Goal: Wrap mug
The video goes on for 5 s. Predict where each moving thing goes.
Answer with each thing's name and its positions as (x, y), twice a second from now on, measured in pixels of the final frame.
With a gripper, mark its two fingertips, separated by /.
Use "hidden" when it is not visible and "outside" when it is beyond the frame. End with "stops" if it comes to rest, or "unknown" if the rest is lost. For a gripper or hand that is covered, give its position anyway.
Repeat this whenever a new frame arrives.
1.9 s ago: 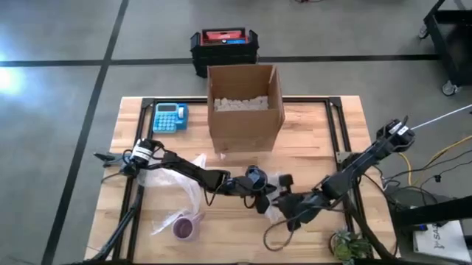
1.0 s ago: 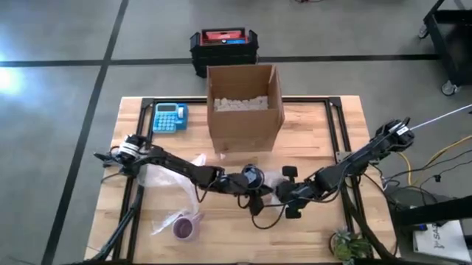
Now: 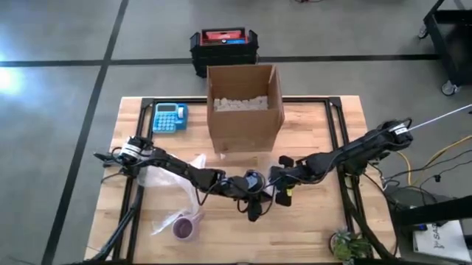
left gripper: (263, 191)/(262, 197) (264, 190)/(263, 196) (265, 188)/(263, 195) (265, 186)/(264, 194) (262, 187)/(260, 193) (260, 189)/(258, 195) (260, 190)/(259, 196) (260, 190)/(259, 196) (260, 190)/(259, 196) (250, 188)/(249, 194) (244, 186)/(242, 193)
right gripper: (262, 181)/(263, 184) (261, 182)/(262, 185) (260, 183)/(261, 186) (259, 184)/(260, 187) (256, 185)/(257, 188) (255, 188)/(255, 191) (254, 190)/(256, 193) (251, 185)/(253, 192) (256, 190)/(258, 196) stops

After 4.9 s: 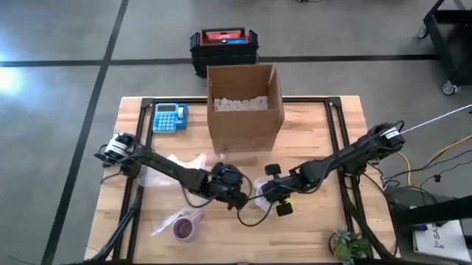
left gripper: (240, 185)/(238, 193) (260, 188)/(257, 194) (262, 189)/(260, 195) (262, 189)/(260, 195) (260, 189)/(258, 195) stops
right gripper: (260, 191)/(262, 197) (260, 191)/(262, 197) (260, 191)/(262, 197) (260, 191)/(262, 197) (260, 191)/(262, 197) (260, 191)/(262, 196) (262, 189)/(264, 193) (261, 192)/(262, 196) (263, 189)/(265, 192) (269, 190)/(271, 194) (260, 194)/(261, 197)

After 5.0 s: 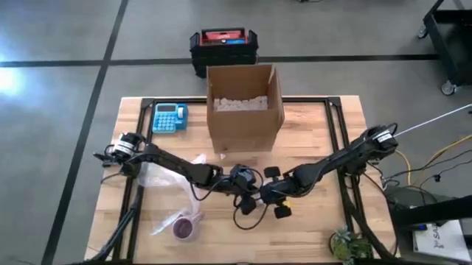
bubble-wrapped mug: (268, 194) (268, 194) (270, 194) (275, 191) (284, 169) (290, 106) (245, 84) (243, 93) (243, 103) (244, 114) (244, 118)
cardboard box: (245, 109) (245, 109) (245, 109) (245, 109) (245, 109) (245, 109) (245, 109) (245, 109) (244, 114) (244, 118) (243, 120)
right gripper: (260, 194)/(261, 197) (277, 188)/(280, 196) (275, 191)/(282, 207) (271, 190)/(280, 204) (285, 168)/(292, 183) (285, 108)/(286, 124) (243, 85)/(246, 102) (240, 92)/(244, 104) (254, 89)/(255, 103) (268, 86)/(266, 103) (290, 130)/(296, 144)

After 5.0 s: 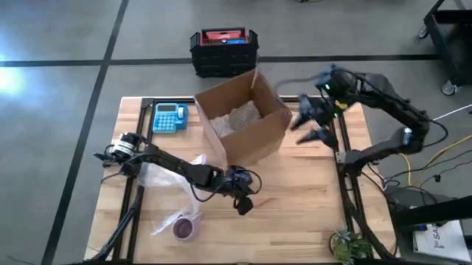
bubble-wrapped mug: (244, 118) (248, 111) (250, 107) stops
cardboard box: (243, 120) (242, 113) (243, 109) stops
purple mug: (187, 227) (187, 227) (187, 227) (187, 227) (187, 227) (187, 227) (187, 227) (191, 224) (199, 219) (204, 214) (206, 211)
left gripper: (254, 190)/(252, 193) (222, 149)/(220, 150) (223, 141)/(221, 143) (207, 184)/(198, 191) (197, 212)/(184, 222) (194, 217)/(184, 225) (192, 222)/(184, 229) (194, 221)/(188, 228) (199, 215)/(193, 223) (201, 210)/(197, 219) (202, 206)/(198, 216)
right gripper: (290, 130)/(296, 144) (288, 146)/(292, 157) (285, 154)/(288, 161) (282, 169)/(284, 175) (278, 182)/(280, 186) (273, 191)/(275, 195) (268, 200)/(271, 205) (261, 208)/(264, 212) (253, 214)/(256, 217) (232, 211)/(234, 214) (207, 206)/(208, 209)

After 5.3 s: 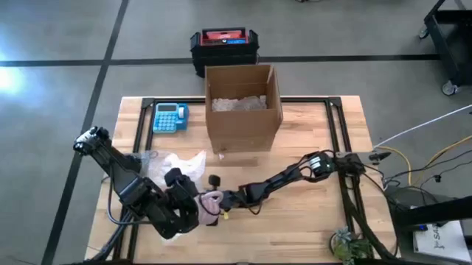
purple mug: (206, 208) (207, 208) (206, 210) (206, 216) (201, 201) (196, 180) (205, 183) (215, 194) (225, 204) (230, 204) (231, 208)
bubble wrap sheet: (173, 191) (185, 195) (201, 200) (209, 202) (211, 203) (215, 204) (226, 202) (232, 201) (236, 200) (240, 200) (253, 203)
left gripper: (203, 204)/(198, 213) (203, 203)/(199, 213) (203, 206)/(199, 215) (204, 211)/(199, 220) (201, 197)/(195, 206) (197, 175)/(191, 184) (205, 178)/(199, 187) (215, 189)/(209, 198) (224, 199)/(219, 208) (228, 200)/(223, 209) (230, 204)/(224, 212)
right gripper: (195, 205)/(195, 208) (211, 206)/(211, 209) (238, 206)/(239, 209) (244, 210)/(245, 212) (239, 220)/(240, 222) (243, 228)/(245, 230) (256, 223)/(258, 225) (263, 215)/(265, 218) (268, 211)/(269, 213) (272, 215)/(275, 218) (287, 209)/(290, 213)

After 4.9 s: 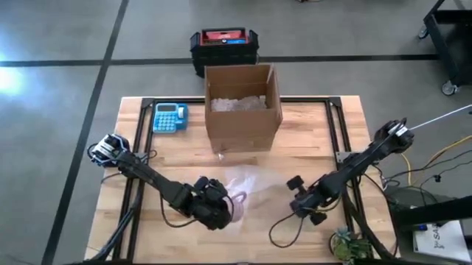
purple mug: (232, 207) (228, 213) (217, 200) (214, 194) (218, 196) (221, 197) (222, 197) (224, 197) (230, 201) (231, 198) (227, 188)
bubble wrap sheet: (254, 203) (250, 204) (255, 210) (258, 214) (258, 216) (258, 214) (257, 208) (257, 201) (256, 195) (251, 190) (243, 184)
left gripper: (230, 202)/(225, 211) (229, 209)/(222, 217) (218, 196)/(212, 204) (215, 189)/(209, 198) (219, 191)/(212, 200) (221, 192)/(215, 201) (222, 192)/(216, 201) (222, 193)/(217, 202) (228, 197)/(223, 206) (230, 193)/(225, 202) (229, 183)/(223, 192)
right gripper: (291, 208)/(293, 211) (275, 211)/(280, 219) (285, 222)/(289, 227) (288, 223)/(290, 227) (282, 215)/(284, 219) (274, 203)/(276, 208) (265, 187)/(267, 191) (256, 171)/(257, 174) (251, 161)/(252, 164) (249, 156)/(250, 161) (247, 152)/(248, 160)

